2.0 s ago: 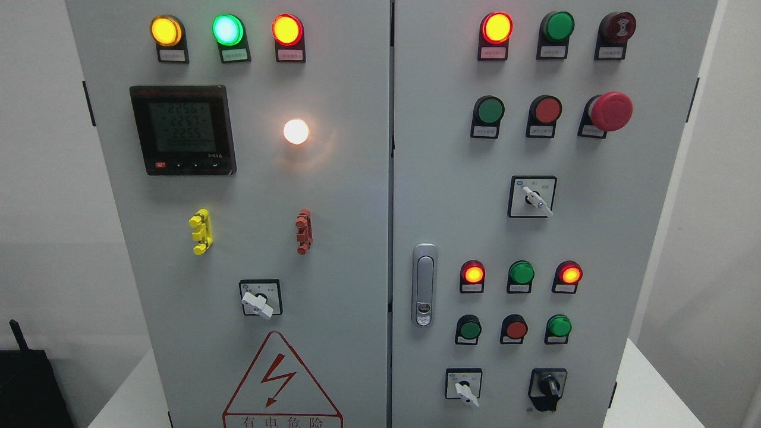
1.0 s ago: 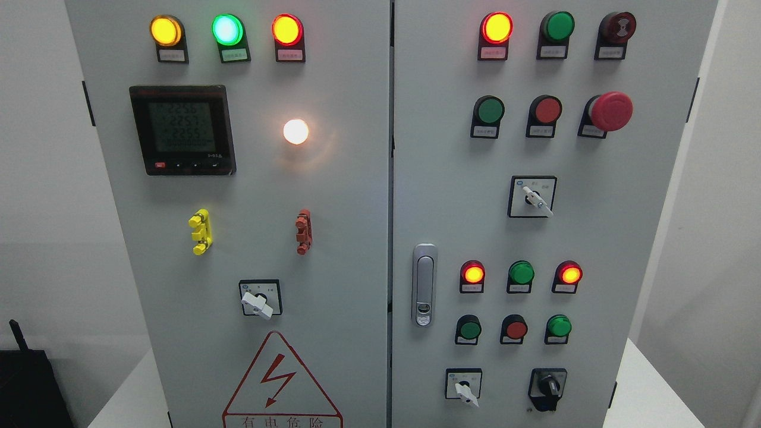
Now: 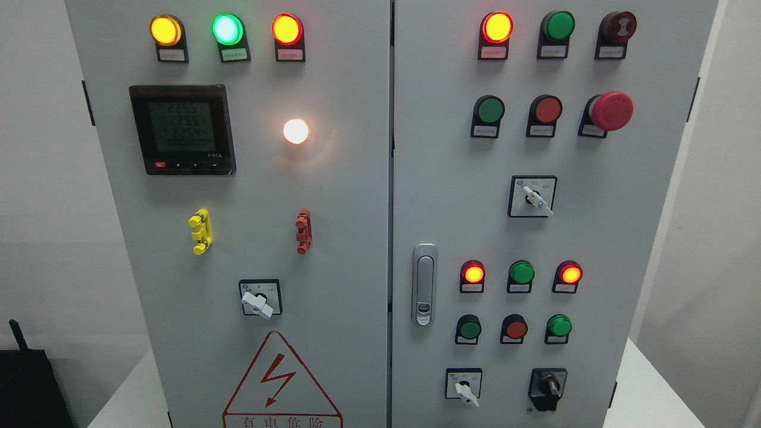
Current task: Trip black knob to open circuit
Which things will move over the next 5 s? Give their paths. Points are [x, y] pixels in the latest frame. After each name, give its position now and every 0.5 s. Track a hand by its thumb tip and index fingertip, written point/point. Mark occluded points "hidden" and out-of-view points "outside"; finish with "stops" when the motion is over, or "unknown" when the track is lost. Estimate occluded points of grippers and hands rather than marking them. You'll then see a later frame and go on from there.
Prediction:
robot hand: outside [559, 427]/[568, 416] [556, 427]/[567, 409] [555, 427]/[566, 407] [553, 427]/[563, 406] [551, 427]/[560, 404] [549, 427]/[558, 404] stops

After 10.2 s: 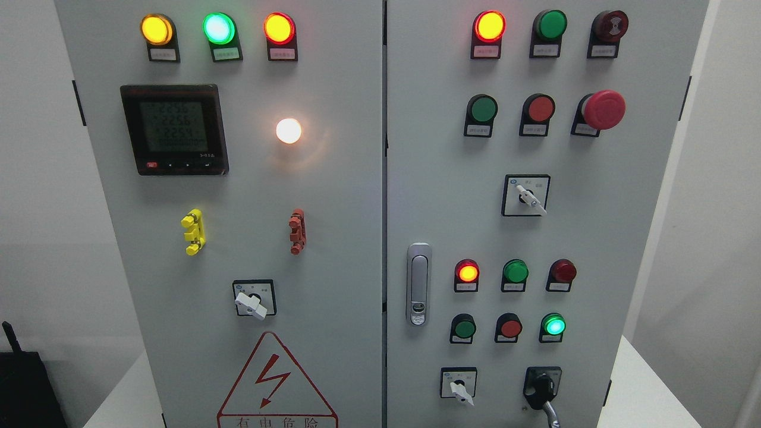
robot hand: [535, 427]/[546, 404] [537, 427]/[547, 404] [539, 427]/[549, 404] [545, 427]/[553, 403] [551, 427]/[559, 403] [556, 427]/[566, 407] outside outside outside outside outside

